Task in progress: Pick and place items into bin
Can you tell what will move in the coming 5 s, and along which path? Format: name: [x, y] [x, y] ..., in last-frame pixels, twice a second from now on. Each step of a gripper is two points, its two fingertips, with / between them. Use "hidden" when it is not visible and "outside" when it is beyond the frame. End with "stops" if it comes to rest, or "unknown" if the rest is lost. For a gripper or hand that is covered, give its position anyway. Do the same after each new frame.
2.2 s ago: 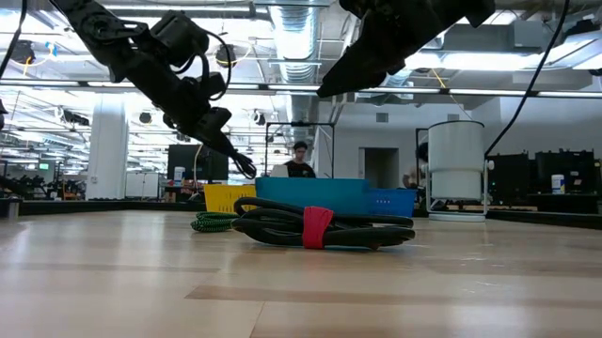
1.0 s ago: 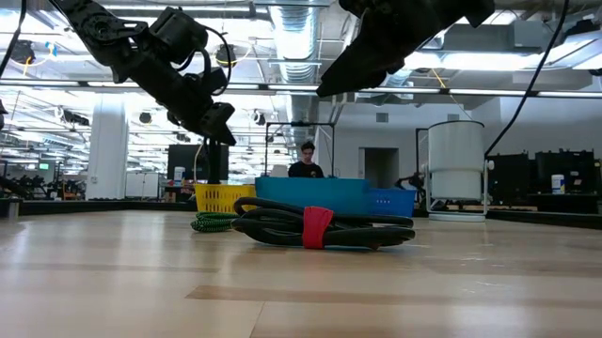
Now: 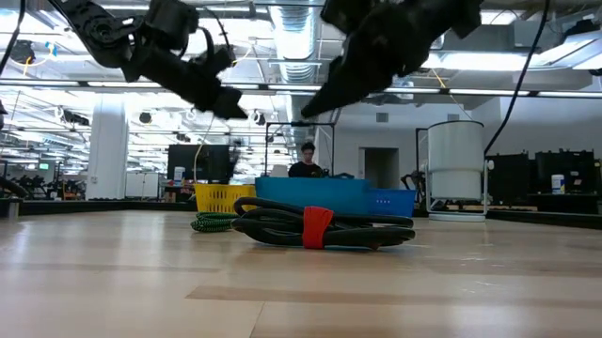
black cable bundle: [228, 173] [246, 185] stops
black cable with red strap: [320, 226] [320, 226] [320, 226] [320, 226] [320, 226] [316, 226] [306, 224] [298, 214] [292, 198] [286, 182] [298, 153]
robot's left gripper: [241, 114]/[246, 116] [233, 74]/[239, 76] [248, 98]/[252, 100] [245, 117]/[247, 119] [243, 121]/[245, 121] [245, 122]/[248, 121] [245, 122]/[247, 121] [245, 122]/[247, 122] [245, 123]/[248, 121] [243, 125]/[246, 124] [246, 152]/[248, 152]
robot's right gripper: [311, 110]/[303, 117] [315, 93]/[307, 102] [368, 64]/[338, 98] [361, 88]/[342, 115] [370, 205]/[353, 213] [394, 225]/[371, 231] [381, 231]/[361, 233] [362, 230]/[354, 229] [358, 226]/[356, 226] [342, 197]/[341, 197] [344, 103]/[344, 102]

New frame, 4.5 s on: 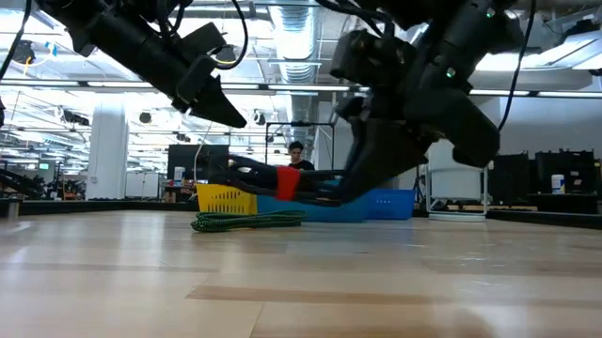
black cable with red strap: [286, 182] [298, 153] [311, 124] [321, 101] [321, 104] [321, 106] [312, 113] [278, 129] [246, 136] [239, 156] [240, 162]
robot's left gripper: [243, 125]/[246, 124] [246, 152]/[248, 152] [287, 151]/[291, 155] [297, 133]/[297, 134] [306, 103]/[308, 102] [308, 101]/[308, 99] [299, 109]/[299, 109] [267, 127]/[267, 127] [241, 134]/[242, 134] [236, 153]/[238, 153] [234, 157]/[235, 158]
robot's right gripper: [342, 197]/[341, 197] [344, 103]/[344, 102] [357, 112]/[357, 112] [363, 121]/[363, 121] [368, 123]/[367, 122] [367, 122]/[366, 122] [365, 118]/[363, 117] [384, 129]/[376, 124] [430, 166]/[418, 157] [458, 190]/[444, 178] [457, 187]/[441, 175]

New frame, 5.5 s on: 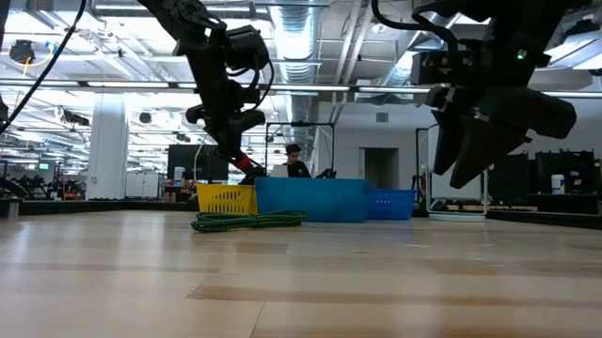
black cable with red strap: [241, 162] [241, 189] [241, 189] [241, 189] [241, 189] [241, 189] [241, 189] [241, 189] [241, 189] hidden hidden
robot's left gripper: [235, 156]/[236, 157] [232, 165]/[238, 168] [219, 165]/[224, 168] [257, 84]/[262, 83] [236, 96]/[239, 93] [237, 147]/[242, 139] [235, 181]/[242, 175] [249, 180]/[257, 175] [247, 196]/[255, 193] [245, 215]/[253, 214] [238, 235]/[245, 234]
robot's right gripper: [454, 186]/[439, 174] [450, 184]/[435, 173] [403, 162]/[395, 157] [352, 167]/[351, 160] [365, 199]/[367, 188] [371, 205]/[376, 193] [401, 219]/[402, 204] [416, 223]/[414, 207] [422, 224]/[419, 208] stops

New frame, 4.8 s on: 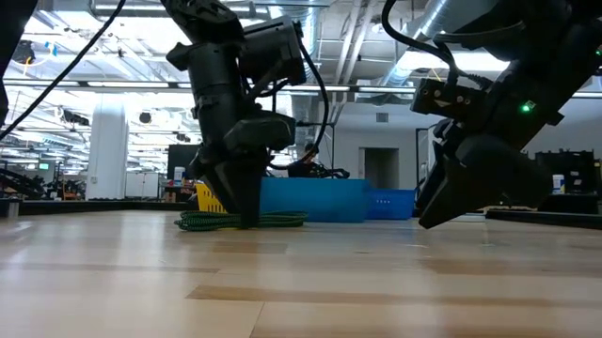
green braided cord: [241, 221] [233, 220] [220, 141] [221, 131] [230, 125] [242, 133] [233, 150] [227, 166] [224, 177] [221, 187] [221, 187]
robot's left gripper: [240, 235]/[247, 235] [233, 226]/[236, 226] [216, 147]/[216, 148] [223, 110]/[223, 110] [230, 130]/[230, 130] [241, 134]/[242, 134] [224, 156]/[224, 156] [227, 163]/[230, 164] [221, 157]/[223, 159] [230, 50]/[233, 52] outside
robot's right gripper: [424, 224]/[420, 209] [424, 224]/[420, 209] [423, 224]/[420, 208] [424, 224]/[420, 209] [424, 225]/[420, 209] [424, 224]/[420, 209] [426, 225]/[422, 209] [426, 225]/[422, 209] [426, 225]/[422, 209] [428, 228]/[417, 207] [364, 142]/[358, 140]

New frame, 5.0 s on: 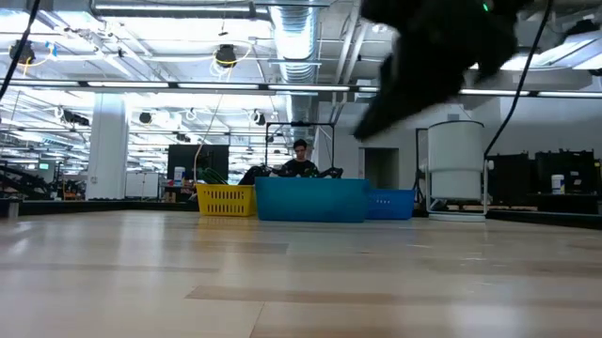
robot's left gripper: outside outside outside outside [153, 2]/outside [156, 52]/[151, 45] [145, 117]/[141, 111] [152, 128]/[149, 123] [154, 115]/[151, 110] [155, 79]/[152, 74] [155, 82]/[152, 76]
robot's right gripper: [364, 142]/[358, 140] outside outside outside [525, 31]/[499, 59] [529, 47]/[501, 73] [529, 53]/[502, 79] stops

